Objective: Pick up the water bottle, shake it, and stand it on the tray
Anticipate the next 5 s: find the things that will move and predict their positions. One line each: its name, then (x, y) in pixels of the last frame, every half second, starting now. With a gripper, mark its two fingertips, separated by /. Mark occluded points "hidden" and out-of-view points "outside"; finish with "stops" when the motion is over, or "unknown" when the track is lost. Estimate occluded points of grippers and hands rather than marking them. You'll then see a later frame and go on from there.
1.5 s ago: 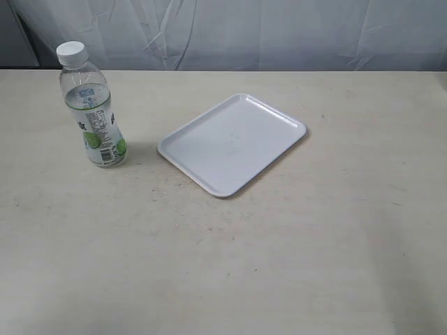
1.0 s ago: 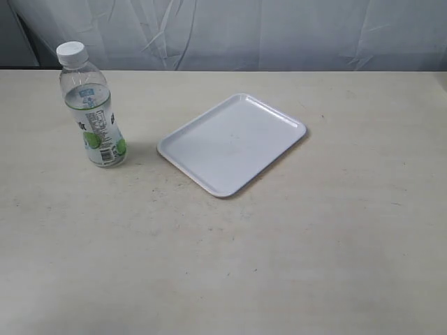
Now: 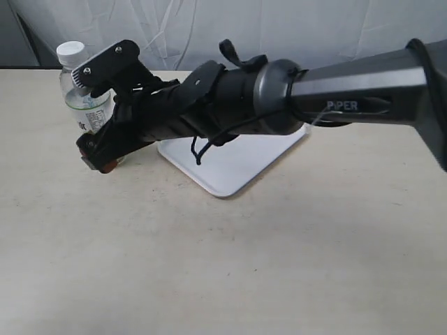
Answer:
clear water bottle with white cap: (92, 107) (92, 107) (92, 107) (92, 107) (92, 107) (92, 107) (81, 104) (71, 100) (181, 58) (201, 54) (224, 46)
robot's right gripper: (82, 151)/(131, 107) (84, 144)/(129, 96) (69, 138)/(115, 93) (72, 129)/(122, 89) (63, 132)/(114, 94) (58, 124)/(110, 89) (60, 119)/(103, 90) (43, 125)/(81, 101) (148, 77)/(188, 49) (209, 50)/(255, 29) (180, 43)/(229, 28)

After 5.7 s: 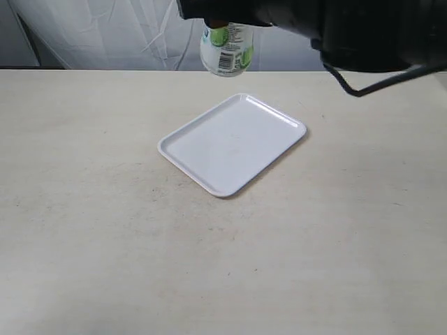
clear water bottle with white cap: (223, 7) (243, 52) (251, 45) (238, 59) (236, 90) (221, 95) (222, 94) (225, 99) (225, 104) (223, 107) (220, 110)
robot's right gripper: outside (206, 4)/outside (196, 28)/(247, 11) (206, 54)/(248, 38) (214, 98)/(245, 80) (202, 105)/(230, 85) (203, 104)/(232, 86) (209, 110)/(238, 92) (204, 119)/(238, 99) (205, 127)/(239, 106) (231, 149)/(248, 136)

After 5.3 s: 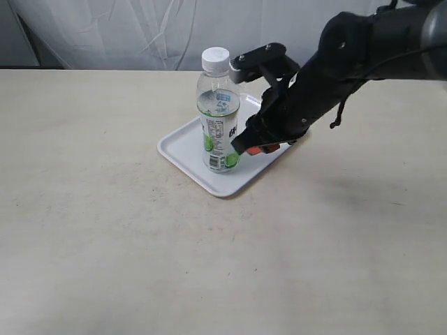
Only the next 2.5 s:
robot's right gripper: (247, 149)/(265, 137) (320, 151)/(345, 134) (421, 204)/outside outside outside outside

